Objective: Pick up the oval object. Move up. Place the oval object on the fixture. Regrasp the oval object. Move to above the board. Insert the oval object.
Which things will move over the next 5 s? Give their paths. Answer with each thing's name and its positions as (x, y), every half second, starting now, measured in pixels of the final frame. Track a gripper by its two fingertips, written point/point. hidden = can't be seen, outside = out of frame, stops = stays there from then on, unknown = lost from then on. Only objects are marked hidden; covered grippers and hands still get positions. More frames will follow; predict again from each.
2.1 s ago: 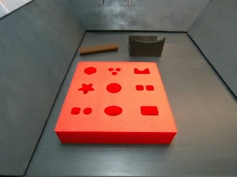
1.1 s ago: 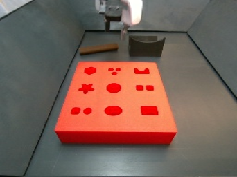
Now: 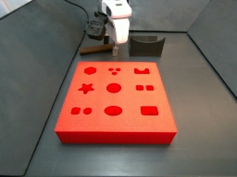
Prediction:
brown oval peg: (99, 49) (99, 51) (100, 52) (99, 45) (99, 38) (99, 29) (99, 16) (100, 3) (108, 0) (130, 0) (147, 1)
gripper: (115, 55)/(107, 46) (113, 53)/(109, 48) (114, 54)/(110, 50) (113, 54)/(109, 49) (114, 42)/(110, 38) (115, 30)/(110, 26) (114, 14)/(110, 10) (120, 2)/outside outside outside outside/(140, 1)

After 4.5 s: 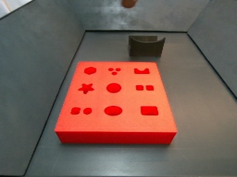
brown oval peg: (130, 0) (147, 1) (148, 1) (149, 1) (149, 18) (148, 34) (147, 38) stops
gripper: outside outside/(140, 1) (154, 2)/(143, 2) (153, 7)/(143, 7) (151, 28)/(141, 28) (150, 43)/(141, 43) (156, 45)/(136, 45) (160, 30)/(138, 30) (159, 20)/(136, 19) (146, 20)/(123, 19) (132, 23)/(109, 21)

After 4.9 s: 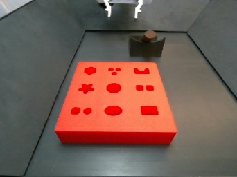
gripper: (135, 20)/(112, 20) (128, 33)/(106, 29) (125, 42)/(106, 32) (123, 43)/(110, 28) (122, 43)/(115, 24) (117, 43)/(118, 19) (115, 43)/(118, 19) (115, 43)/(117, 19) (124, 42)/(124, 18) (134, 43)/(134, 18) (141, 43)/(142, 19)

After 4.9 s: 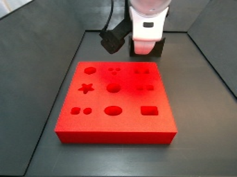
brown oval peg: hidden hidden (148, 32) (151, 15) hidden hidden (119, 0) (102, 0) (99, 0) (104, 0) (107, 3)
gripper: (139, 43)/(140, 19) (145, 43)/(146, 19) (149, 36)/(149, 25) (153, 17)/(152, 5) outside outside outside outside outside outside outside

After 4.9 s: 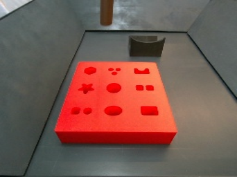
brown oval peg: (107, 1) (107, 12) (107, 24) (108, 28) (107, 37) (103, 52) (102, 66) (109, 78) (114, 75) (116, 75) (114, 76)
gripper: outside outside (117, 3)/outside (115, 14)/(106, 8) (111, 24)/(105, 16) (105, 43)/(102, 33) (102, 55)/(101, 43) (109, 72)/(109, 58) (114, 69)/(114, 56) (117, 69)/(117, 56) (115, 71)/(115, 58)

